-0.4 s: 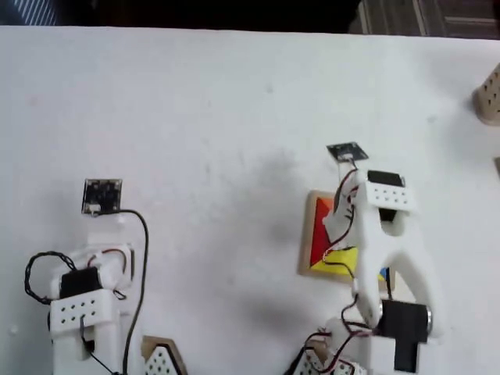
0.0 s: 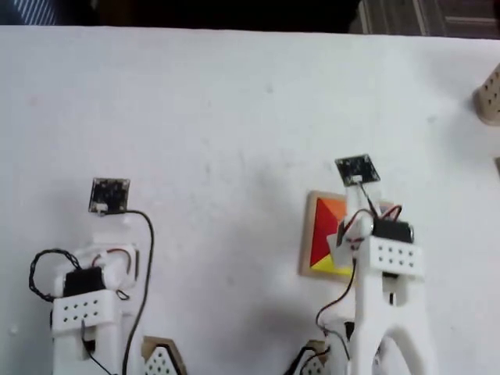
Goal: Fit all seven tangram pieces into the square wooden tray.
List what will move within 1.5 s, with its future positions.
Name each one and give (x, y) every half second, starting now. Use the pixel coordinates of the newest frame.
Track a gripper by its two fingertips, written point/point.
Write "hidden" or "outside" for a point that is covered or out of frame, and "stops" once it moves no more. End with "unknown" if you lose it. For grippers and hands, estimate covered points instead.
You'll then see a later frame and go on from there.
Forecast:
left gripper: (125, 253)/(117, 253) (129, 259)/(121, 259) (125, 264)/(117, 263) (126, 265)/(118, 265)
right gripper: (361, 222)/(345, 226) (352, 237)/(337, 241) (352, 247)/(341, 248) (351, 261)/(343, 262)

